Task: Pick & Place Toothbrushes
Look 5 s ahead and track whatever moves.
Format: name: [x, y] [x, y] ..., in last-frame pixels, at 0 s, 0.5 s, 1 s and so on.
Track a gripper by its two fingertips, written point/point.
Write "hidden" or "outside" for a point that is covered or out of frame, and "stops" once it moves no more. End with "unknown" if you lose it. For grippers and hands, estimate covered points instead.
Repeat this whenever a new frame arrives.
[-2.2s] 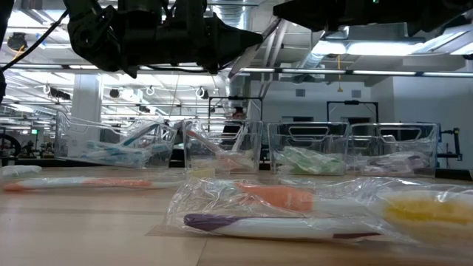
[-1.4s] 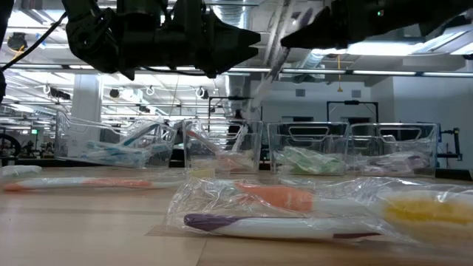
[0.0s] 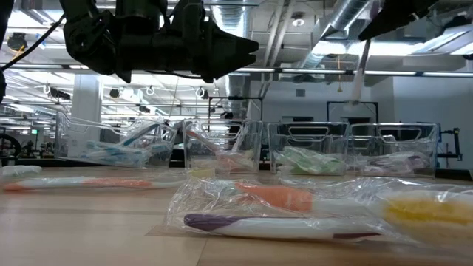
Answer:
wrapped purple toothbrush: [366, 50] [402, 43] [407, 45] [390, 66] [385, 93] [383, 121] [390, 157] stops
robot's left gripper: [255, 56]/[257, 45] [249, 69]/[249, 59] [247, 75]/[247, 66] [242, 84]/[241, 76] [242, 84]/[241, 76] [242, 84]/[241, 76] [242, 83]/[241, 76] [242, 83]/[241, 75] [207, 60]/[201, 51] [183, 42]/[167, 27] [177, 45]/[158, 30]
robot's right gripper: [359, 39]/[359, 39] [392, 35]/[393, 35] [398, 38]/[398, 38] [381, 64]/[381, 64] [365, 97]/[366, 97] [368, 115]/[370, 115] [374, 109]/[379, 108] [379, 55]/[383, 58] outside/[424, 7] outside outside

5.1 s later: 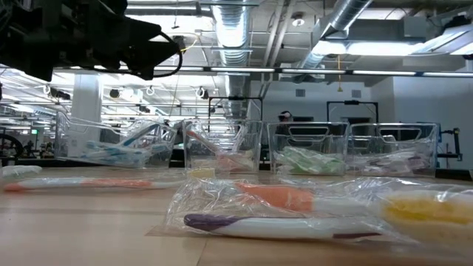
wrapped green toothbrush: [15, 171] [15, 171] [15, 171] [13, 172] [15, 173] [41, 159] [110, 76] [155, 30] [175, 27] [191, 24] [191, 25]
wrapped orange toothbrush: [108, 183] [108, 183] [108, 183] [108, 183] [130, 182] [220, 178] [229, 178] stops
robot's left gripper: [178, 47]/[161, 32] [158, 61]/[131, 48] [57, 113]/[10, 104] [18, 156]/outside [29, 185]/outside [28, 179]/[26, 179] [113, 82]/[111, 82] [163, 13]/[163, 12] [186, 11]/[186, 10] [198, 10]/[197, 9] [200, 18]/[200, 18]
robot's right gripper: outside [286, 29]/[285, 39] outside/[258, 14] outside outside outside [266, 19]/[265, 30] [235, 12]/[238, 27] outside/[215, 4] outside outside/[174, 2]

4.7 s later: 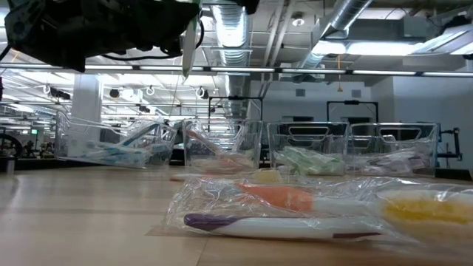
wrapped green toothbrush: [191, 24] [191, 27] [190, 27] [189, 29] [188, 31] [243, 42] [295, 48] [317, 60] [311, 104] [310, 137] [308, 155]
robot's left gripper: [199, 12]/[199, 12] [200, 17]/[199, 17] [199, 16]/[198, 16] [198, 21]/[197, 21] [198, 22]/[196, 21] [203, 26]/[191, 17] [204, 35]/[189, 25] [199, 45]/[183, 37] [199, 50]/[183, 41] [199, 59]/[184, 52] [199, 61]/[184, 54]
robot's right gripper: outside outside outside outside outside [194, 7]/[194, 7] [273, 22]/[273, 22] [301, 52]/[301, 52] [296, 106]/[296, 106] [297, 133]/[297, 133] [304, 132]/[311, 133]

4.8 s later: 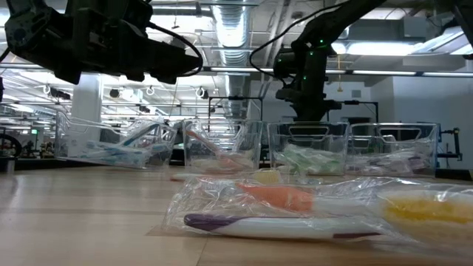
wrapped orange toothbrush: [229, 178] [229, 178] [229, 178] [229, 178] [229, 178] [232, 177] [246, 176] hidden hidden [346, 3] [266, 1]
robot's left gripper: [199, 61]/[184, 54] [197, 69]/[182, 63] [195, 87]/[180, 85] [173, 66]/[145, 54] [131, 46]/[83, 24] [102, 31]/[36, 1] [98, 33]/[31, 3] [119, 63]/[68, 47] [168, 47]/[140, 34] outside [213, 11]/outside
robot's right gripper: [303, 135]/[307, 135] [301, 107]/[308, 108] [306, 26]/[308, 36] [286, 11]/[286, 31] [237, 139]/[254, 147] [244, 201]/[264, 198] [255, 195]/[257, 195] [282, 111]/[282, 111] outside [337, 1]/[337, 1] outside

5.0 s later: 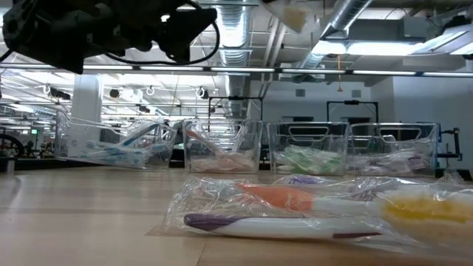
wrapped orange toothbrush: [266, 1] [248, 1] [239, 8] [237, 17] [232, 33] [223, 48] [222, 73] [223, 97] [221, 110] [219, 114] [216, 118]
robot's left gripper: [213, 11]/outside outside outside outside [226, 5]/[225, 4] [226, 15]/[225, 15] [225, 67]/[225, 67] [228, 91]/[229, 92] [227, 99]/[228, 101] [227, 98]/[228, 101] [222, 101]/[224, 103]
robot's right gripper: outside [248, 2]/[248, 2] [245, 8]/[245, 8] [247, 14]/[250, 17] [294, 51]/[298, 52] [326, 43]/[330, 44] [323, 43]/[328, 44] stops

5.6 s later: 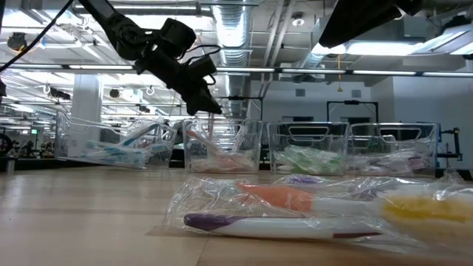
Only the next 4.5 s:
wrapped orange toothbrush: [211, 126] [210, 130] [211, 132] [224, 153] stops
robot's left gripper: [220, 108]/[221, 111] [224, 105]/[226, 110] [236, 94]/[237, 98] [245, 58]/[246, 57] [225, 18]/[219, 8] [221, 9]/outside [220, 12]/outside [218, 15]/[207, 1] [217, 11]/outside [217, 11]/outside
robot's right gripper: [322, 44]/[326, 46] [319, 46]/[323, 47] [319, 46]/[323, 47] [317, 45]/[322, 46] [319, 46]/[323, 48] [319, 46]/[323, 48] [319, 46]/[323, 48] [319, 46]/[323, 48] [319, 46]/[323, 48] [312, 41]/[316, 43]

